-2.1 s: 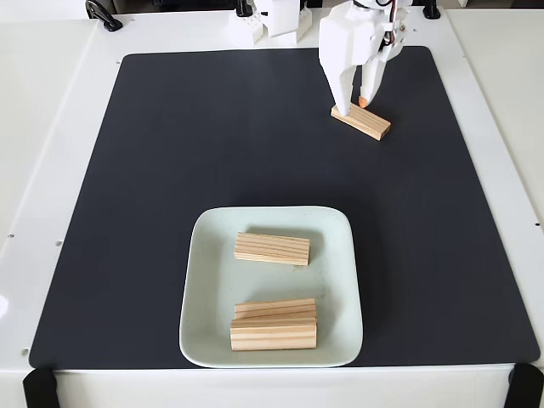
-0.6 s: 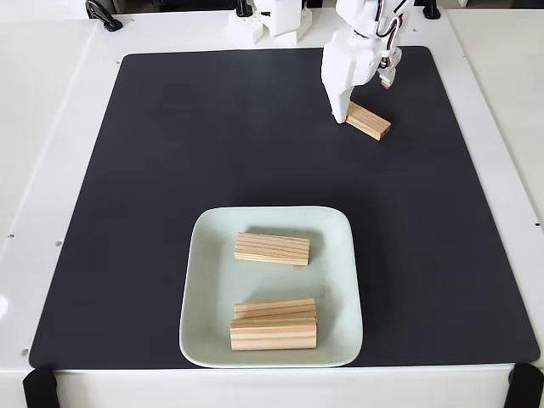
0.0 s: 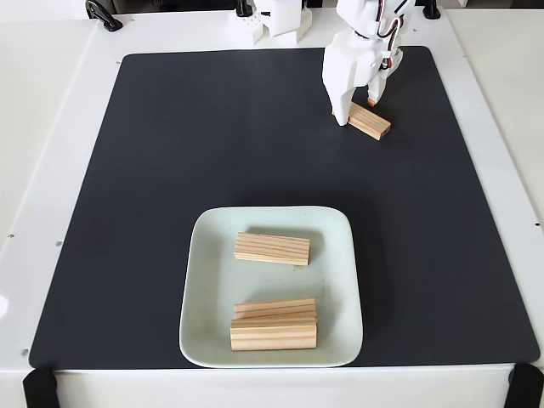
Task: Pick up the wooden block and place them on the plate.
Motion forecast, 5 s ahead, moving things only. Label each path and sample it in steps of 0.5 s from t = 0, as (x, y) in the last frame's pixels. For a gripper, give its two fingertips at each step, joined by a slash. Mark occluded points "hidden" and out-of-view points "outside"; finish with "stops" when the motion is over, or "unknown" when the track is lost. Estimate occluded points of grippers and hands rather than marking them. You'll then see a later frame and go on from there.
wooden block: (361, 122) (368, 122) hidden hidden hidden (275, 201) (258, 259) (262, 256) (270, 261) (270, 276) (271, 276)
gripper: (345, 131)/(365, 119) (347, 129)/(355, 124) (407, 40)/(417, 35) outside outside (277, 245)/(274, 245) (269, 260)/(267, 265) (276, 256)/(274, 260) (286, 254)/(284, 259) (285, 244)/(276, 267) (298, 237)/(298, 238)

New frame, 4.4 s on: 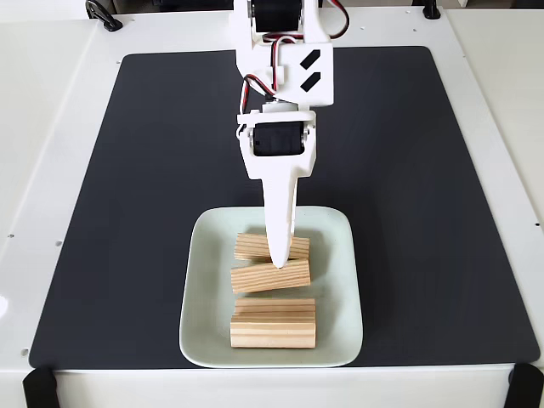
gripper: (285, 244)/(276, 267) (296, 238)/(295, 241) (297, 206)/(297, 206) (349, 9)/(349, 8) outside outside (302, 1)/(302, 0) (271, 93)/(271, 93) (250, 91)/(250, 91) stops

